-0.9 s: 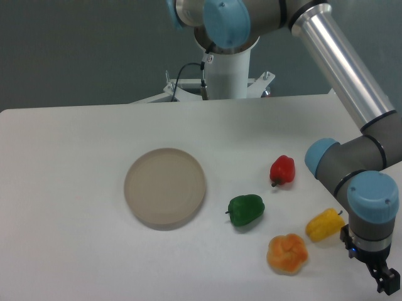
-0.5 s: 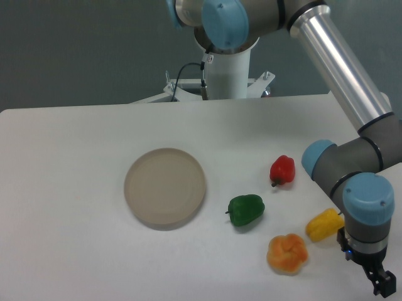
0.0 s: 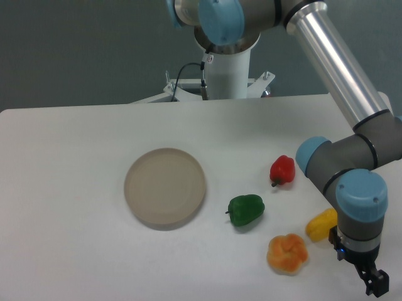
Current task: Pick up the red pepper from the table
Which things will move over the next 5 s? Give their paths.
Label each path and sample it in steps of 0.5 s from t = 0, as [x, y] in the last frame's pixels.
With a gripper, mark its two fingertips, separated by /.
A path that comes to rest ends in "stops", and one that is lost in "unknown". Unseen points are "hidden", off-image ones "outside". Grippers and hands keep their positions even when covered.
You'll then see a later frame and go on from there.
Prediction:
red pepper: [283, 171] [283, 171] [283, 171] [283, 171] [283, 171] [283, 171] [282, 170] [282, 170] [281, 170] [299, 177] [321, 189]
gripper: [374, 291]/[345, 258] [366, 270]/[338, 238] [341, 217]/[314, 191] [323, 185]/[293, 166] [320, 176]/[290, 158] [307, 173]/[279, 155] [300, 173]/[273, 155] [299, 175]/[272, 157] [290, 174]/[276, 164] [295, 174]/[286, 168] [333, 192]/[322, 185]

